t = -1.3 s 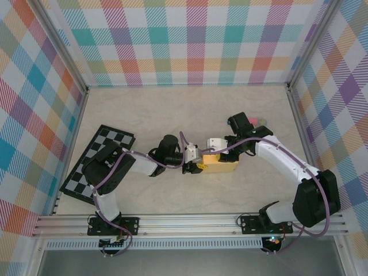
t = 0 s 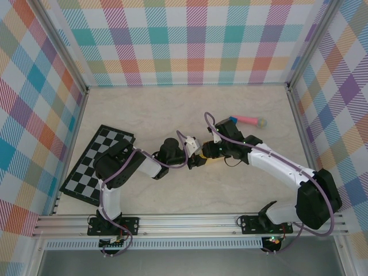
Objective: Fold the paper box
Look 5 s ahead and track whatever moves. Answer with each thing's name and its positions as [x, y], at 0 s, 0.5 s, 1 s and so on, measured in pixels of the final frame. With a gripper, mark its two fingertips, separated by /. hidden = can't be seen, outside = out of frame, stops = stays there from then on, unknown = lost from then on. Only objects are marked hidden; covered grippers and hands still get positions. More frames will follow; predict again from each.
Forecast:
robot's right gripper: [204, 150]/[210, 149] [208, 146]/[215, 145] [205, 148]/[211, 147] [205, 145]/[210, 144] [207, 144]/[209, 143] [209, 149]/[210, 149] [210, 153]/[216, 150] [219, 142]/[230, 159] [219, 141]/[223, 156] [221, 147]/[226, 161] [214, 146]/[221, 159]

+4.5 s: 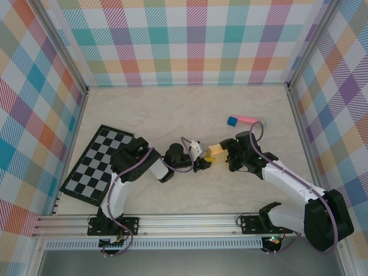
tan paper box: [226, 151] [226, 151] [226, 151] [227, 151] [227, 151] [227, 151] [227, 151] [218, 154] [210, 157] [214, 160] [214, 160]
robot's left gripper: [211, 153]/[214, 159] [212, 153]/[215, 159] [212, 153]/[215, 159] [212, 153]/[215, 159] [212, 153]/[215, 159] [212, 153]/[215, 159] [212, 153]/[215, 159] [209, 142]/[211, 150] [196, 143]/[191, 159] [161, 128]/[171, 148] [120, 139]/[139, 140]
robot's right gripper: [221, 146]/[226, 160] [214, 146]/[222, 158] [212, 151]/[219, 161] [212, 153]/[218, 163] [229, 141]/[235, 152] [240, 139]/[246, 149] [241, 144]/[246, 154] [245, 134]/[250, 146] [248, 131]/[253, 143] [253, 131]/[270, 139] [234, 141]/[252, 137]

